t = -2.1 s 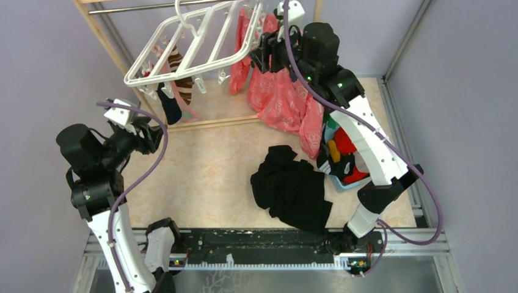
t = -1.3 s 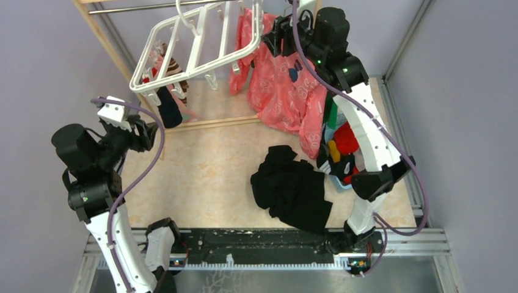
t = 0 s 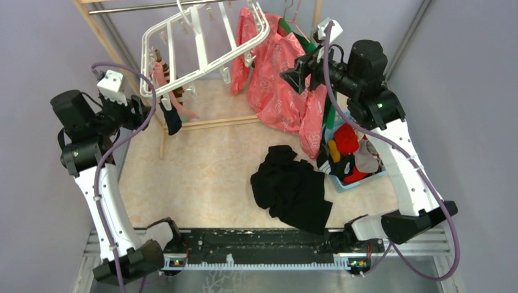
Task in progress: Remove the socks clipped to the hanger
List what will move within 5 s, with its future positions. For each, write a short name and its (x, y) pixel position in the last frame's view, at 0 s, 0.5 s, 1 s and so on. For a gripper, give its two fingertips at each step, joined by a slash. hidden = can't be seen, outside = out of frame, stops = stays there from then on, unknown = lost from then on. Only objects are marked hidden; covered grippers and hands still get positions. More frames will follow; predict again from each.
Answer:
navy sock with beige cuff: (171, 113) (172, 113) (169, 108) (170, 106) (166, 108) (169, 105) (168, 108) (169, 108) (176, 113) (179, 121) (180, 121)
brown striped sock: (168, 76) (169, 75) (173, 74) (175, 73) (173, 74) (173, 74) (173, 74) (173, 75) (176, 82) stops
robot's left gripper: (136, 102)/(154, 107) (157, 97)/(163, 101) (164, 105)/(166, 106) (170, 116)/(170, 116) (155, 107)/(164, 114) (111, 80)/(136, 92) (123, 90)/(136, 102) (133, 85)/(140, 92) (158, 96)/(159, 97) (176, 106)/(176, 106) (183, 109)/(183, 109)
robot's right gripper: (281, 73)/(295, 60) (283, 86)/(296, 73) (281, 92)/(293, 79) (281, 95)/(293, 83) (278, 101)/(289, 89) (278, 111)/(288, 99) (278, 114)/(287, 102) (276, 115)/(285, 103) (275, 113)/(285, 102) (272, 99)/(282, 87) (257, 95)/(266, 82)

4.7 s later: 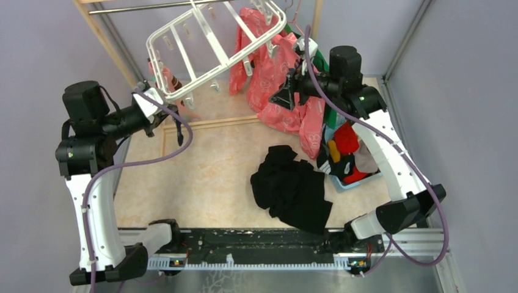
navy sock with beige cuff: (177, 124) (181, 119) (182, 115) (184, 117) (191, 125) (190, 126) (194, 128) (198, 130) (202, 134) (208, 138) (211, 140)
pink sock with green spots: (172, 91) (174, 92) (175, 94) (173, 93) (166, 93) (164, 92) (163, 95) (162, 98) (169, 111) (183, 130) (187, 133)
brown striped sock: (173, 86) (176, 84) (174, 83) (178, 86) (178, 93) (174, 98) hidden hidden hidden (175, 126) (172, 129)
robot's left gripper: (178, 107)/(178, 107) (184, 108)/(184, 108) (155, 99)/(168, 108) (135, 98)/(156, 107) (154, 106)/(171, 116) (171, 105)/(186, 113) (181, 98)/(185, 100) (185, 107)/(185, 107) (193, 119)/(193, 119) (200, 123)/(200, 123) (204, 125)/(204, 125)
robot's right gripper: (269, 98)/(279, 87) (246, 90)/(256, 76) (233, 74)/(241, 65) (244, 60)/(253, 53) (257, 44)/(267, 39) (258, 43)/(268, 39) (257, 47)/(267, 42) (261, 70)/(274, 61) (267, 96)/(279, 84) (251, 110)/(259, 95) (219, 140)/(221, 126)

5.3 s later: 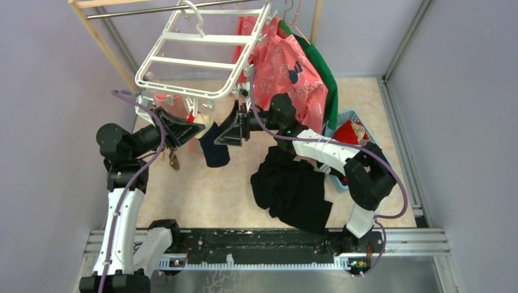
navy sock with beige cuff: (211, 140) (208, 139) (207, 138) (207, 138) (206, 138) (207, 141) (219, 154) (266, 145) (325, 145) (349, 150) (349, 155)
pink sock with green spots: (183, 127) (185, 131) (178, 115) (180, 119) (182, 123) (184, 127) (188, 131) (190, 139) stops
brown striped sock: (170, 138) (168, 120) (168, 113) (171, 117) (173, 120) (175, 122) (173, 118) (176, 127) (176, 122) (176, 125) (174, 126)
robot's left gripper: (205, 125)/(205, 125) (196, 113)/(203, 120) (183, 102)/(196, 107) (181, 99)/(194, 103) (182, 94)/(195, 98) (185, 93)/(191, 95) (187, 95)/(190, 96) stops
robot's right gripper: (214, 141)/(214, 133) (211, 141)/(211, 141) (210, 143)/(210, 143) (210, 144)/(209, 144) (209, 145)/(209, 145) (208, 145)/(208, 145) (211, 149)/(211, 149) (257, 135)/(257, 134) (322, 129)/(322, 128) (349, 137)/(349, 137) (341, 153)/(355, 146)

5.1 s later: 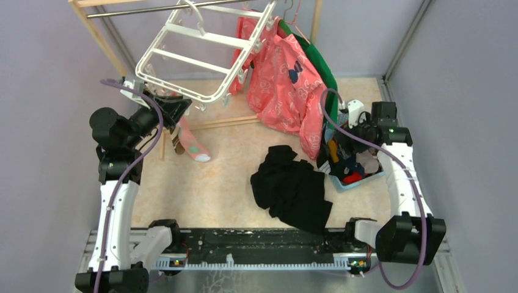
pink sock with green spots: (190, 136) (194, 142) (197, 146) (196, 145) (196, 146) (196, 146) (196, 146) (196, 145) (196, 141) (200, 138) (204, 136)
brown striped sock: (174, 126) (178, 131) (179, 136) (178, 133) (178, 135) (178, 135) (179, 136) (179, 134) (178, 130) (181, 132) (184, 134)
robot's left gripper: (187, 98)/(190, 99) (193, 102)/(196, 104) (196, 105)/(198, 108) (197, 107)/(199, 109) (196, 106)/(199, 109) (196, 106)/(199, 109) (196, 106)/(198, 108) (195, 106)/(198, 109) (193, 109)/(203, 118) (182, 107)/(200, 122) (173, 113)/(194, 130)
robot's right gripper: (339, 151)/(357, 140) (301, 123)/(314, 101) (243, 111)/(253, 90) (235, 87)/(244, 73) (234, 106)/(242, 88) (232, 111)/(236, 90) (229, 107)/(232, 95) (231, 98)/(233, 95) (238, 93)/(240, 90) (256, 79)/(259, 76) (259, 74)/(262, 72)

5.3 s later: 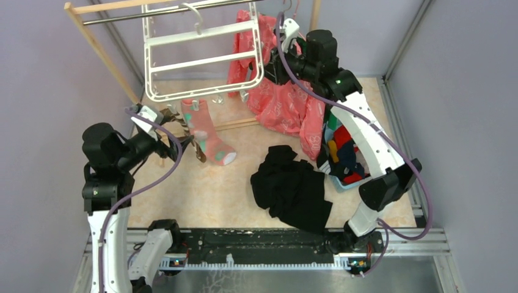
pink sock with green spots: (206, 134) (208, 136) (209, 137) (210, 137) (209, 138) (206, 137) (204, 134) (206, 136) (210, 135) (214, 137) (216, 143)
robot's left gripper: (171, 117)/(193, 134) (178, 120)/(197, 134) (186, 117)/(203, 131) (189, 113)/(207, 127) (186, 121)/(204, 138) (194, 128)/(208, 147) (189, 121)/(206, 137) (189, 117)/(207, 130) (200, 120)/(211, 131) (211, 133)/(211, 133) (215, 140)/(215, 140)
robot's right gripper: (260, 70)/(263, 68) (259, 70)/(262, 67) (258, 71)/(260, 69) (257, 75)/(259, 72) (257, 75)/(259, 73) (257, 76)/(259, 74) (257, 77)/(259, 75) (257, 77)/(259, 75) (256, 80)/(258, 78) (254, 90)/(264, 81) (258, 111)/(267, 92)

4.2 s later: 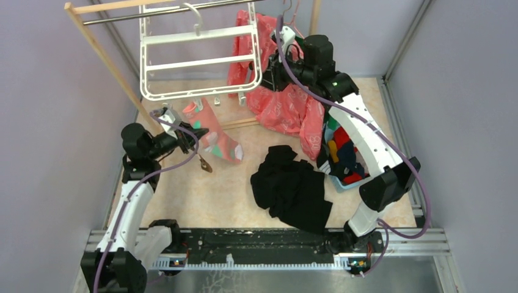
pink sock with green spots: (213, 134) (215, 140) (217, 146) (219, 153) (219, 154) (219, 154) (218, 153) stops
robot's left gripper: (208, 128)/(208, 129) (212, 138)/(212, 138) (216, 142)/(216, 142) (217, 151)/(217, 151) stops
robot's right gripper: (256, 80)/(258, 78) (257, 98)/(270, 84) (247, 131)/(252, 110) (224, 139)/(226, 121) (213, 130)/(214, 116) (214, 125)/(215, 114) (220, 126)/(220, 115) (221, 125)/(221, 116) (209, 112)/(206, 105) (204, 110)/(199, 104) (198, 108)/(195, 105)

